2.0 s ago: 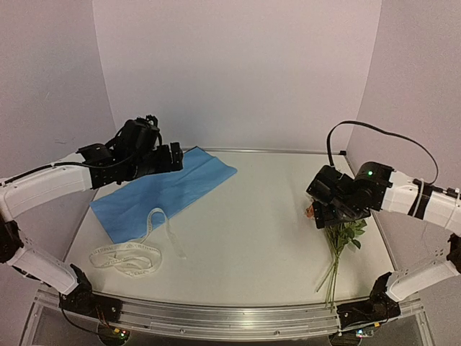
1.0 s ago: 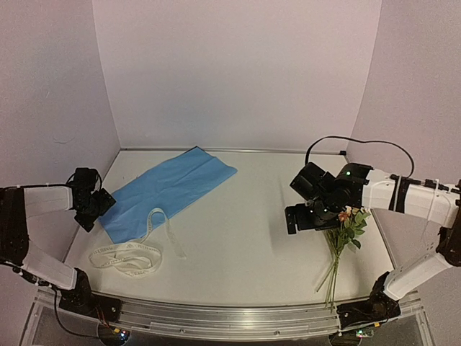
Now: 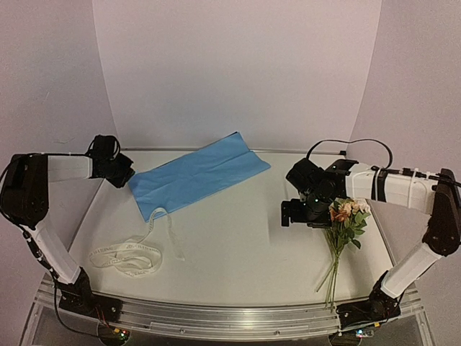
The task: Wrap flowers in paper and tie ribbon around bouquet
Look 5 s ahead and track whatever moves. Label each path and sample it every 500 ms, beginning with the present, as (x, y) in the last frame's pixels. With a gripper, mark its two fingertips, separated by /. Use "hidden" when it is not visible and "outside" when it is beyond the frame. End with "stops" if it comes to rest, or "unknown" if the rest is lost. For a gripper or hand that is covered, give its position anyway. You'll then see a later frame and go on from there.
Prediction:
blue wrapping paper: (196, 177) (196, 177) (197, 177) (199, 177) (200, 177) (201, 179) (197, 194) (217, 222) (213, 231) (217, 229) (219, 227)
cream printed ribbon: (134, 253) (134, 253) (134, 253) (134, 253) (134, 253) (134, 253) (132, 254) (130, 256) (127, 260) stops
left gripper: (125, 182)/(134, 172) (119, 186)/(134, 173) (119, 187)/(134, 174) (127, 182)/(136, 173) (135, 175)/(138, 171) (154, 169)/(157, 166) (246, 229)/(249, 226) (239, 277)/(242, 274) (240, 282)/(242, 278) (246, 274)/(248, 270) (237, 263)/(240, 256)
right gripper: (285, 226)/(285, 203) (278, 222)/(279, 199) (274, 220)/(275, 197) (274, 220)/(274, 197) (273, 220)/(274, 197) (279, 218)/(280, 195) (303, 214)/(308, 191) (288, 238)/(291, 215) (261, 235)/(260, 215) (274, 249)/(263, 226) (273, 239)/(268, 225)

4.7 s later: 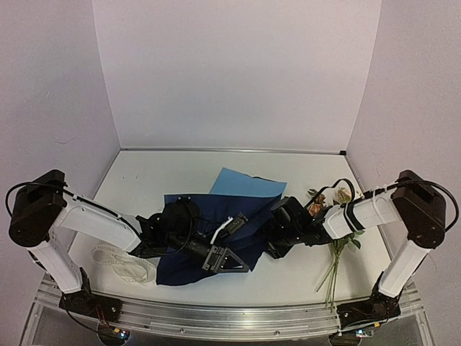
blue wrapping paper: (218, 228) (220, 226) (221, 224) (223, 222) stops
flower bouquet: (341, 234) (341, 234) (341, 234) (341, 234) (341, 234) (341, 234) (340, 234) (340, 225) (348, 185) (304, 179) (259, 174)
left gripper: (247, 272)/(249, 268) (228, 254)/(233, 246) (220, 234)/(223, 224) (213, 214)/(214, 202) (206, 194)/(204, 180) (203, 189)/(199, 175) (199, 186)/(194, 172) (195, 190)/(189, 176) (194, 195)/(187, 180) (190, 198)/(184, 184) (187, 201)/(181, 187)
right gripper: (268, 252)/(262, 231) (277, 227)/(274, 221) (276, 236)/(274, 224) (275, 244)/(274, 228) (274, 253)/(274, 232) (304, 253)/(305, 232) (330, 253)/(333, 237) (333, 250)/(339, 251) (349, 216)/(356, 218) (305, 207)/(310, 206) (261, 198)/(265, 195)

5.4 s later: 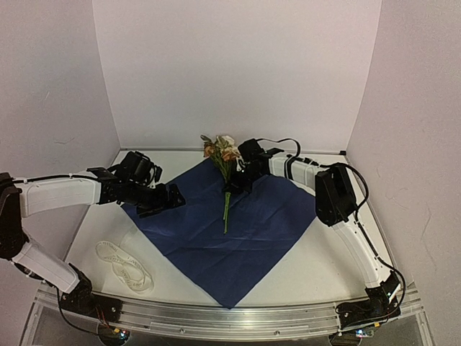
flower bouquet: (224, 169) (222, 177) (222, 177) (222, 177) (222, 178) (222, 182) stops
left gripper: (184, 204)/(178, 190) (181, 201)/(175, 186) (175, 199)/(168, 184) (171, 202)/(162, 187) (169, 203)/(159, 188) (167, 198)/(157, 183) (165, 190)/(155, 176) (176, 206)/(170, 195) (190, 227)/(189, 221) (197, 243)/(199, 239) (192, 250)/(194, 246)
right gripper: (226, 191)/(228, 185) (235, 194)/(232, 180) (267, 252)/(252, 242) (264, 311)/(250, 283) (249, 320)/(240, 294) (243, 300)/(237, 291) (238, 257)/(233, 253) (231, 232)/(226, 229) (227, 219)/(222, 215) (231, 213)/(225, 205) (246, 216)/(235, 202)

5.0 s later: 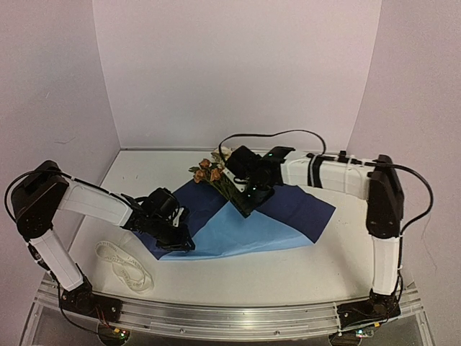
left gripper: (192, 250)/(194, 246) (192, 250)/(194, 245) (190, 249)/(193, 244) (189, 248)/(191, 243) (187, 247)/(190, 243) (203, 256)/(209, 250) (212, 261)/(219, 255) (193, 255)/(200, 248) (174, 248)/(181, 242) (197, 250)/(203, 244) (222, 251)/(228, 247)
right gripper: (246, 216)/(235, 202) (240, 232)/(235, 224) (242, 248)/(238, 242) (261, 252)/(257, 246) (280, 254)/(277, 247) (281, 254)/(278, 247) (285, 254)/(281, 247) (295, 256)/(291, 248) (306, 258)/(302, 249) (302, 255)/(298, 246) (296, 251)/(294, 243)

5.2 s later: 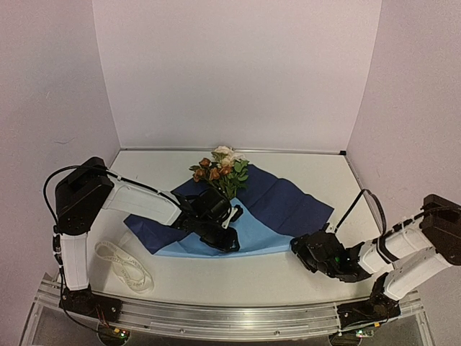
blue wrapping paper: (228, 214) (229, 215) (234, 221) (236, 225) (237, 226) (236, 228) (234, 231) (232, 234) (221, 232) (215, 232) (214, 231)
flower bouquet: (224, 184) (224, 184) (229, 189) (233, 192) (234, 194) (235, 195) stops
left gripper: (234, 252)/(239, 248) (235, 252)/(240, 248) (264, 261)/(269, 256) (272, 269)/(277, 265) (275, 272)/(280, 267) (259, 274)/(264, 270) (237, 277)/(242, 273) (214, 280)/(219, 276) (214, 274)/(219, 270) (212, 239)/(218, 234) (216, 218)/(222, 213)
right gripper: (294, 249)/(292, 241) (297, 256)/(295, 250) (305, 266)/(306, 258) (308, 270)/(309, 261) (308, 263)/(307, 254) (309, 262)/(306, 250) (309, 262)/(307, 249) (310, 263)/(307, 249) (270, 264)/(265, 252) (253, 265)/(249, 254) (250, 266)/(245, 257)

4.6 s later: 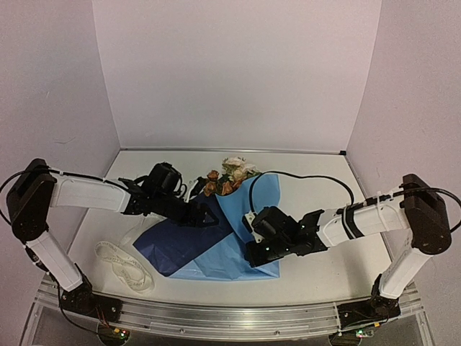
blue wrapping paper: (215, 231) (214, 231) (214, 231) (214, 231) (213, 231) (212, 231) (212, 231) (212, 231) (210, 229) (205, 228) (202, 228)
flower bouquet: (236, 197) (236, 197) (236, 197) (236, 197) (236, 197) (235, 197) (235, 196) (234, 196) (231, 195) (224, 193) (220, 193)
left gripper: (212, 226)/(218, 221) (218, 215)/(223, 210) (217, 214)/(221, 210) (217, 214)/(221, 210) (223, 211)/(228, 208) (229, 214)/(233, 211) (230, 239)/(234, 236) (231, 263)/(236, 259) (231, 262)/(235, 258) (229, 260)/(233, 256) (226, 259)/(230, 256)
right gripper: (251, 265)/(247, 254) (249, 266)/(244, 258) (252, 261)/(246, 254) (254, 260)/(248, 253) (254, 265)/(249, 260) (254, 268)/(251, 264) (255, 262)/(251, 258) (256, 255)/(253, 251) (261, 235)/(258, 231) (266, 217)/(263, 212) (272, 207)/(269, 201)

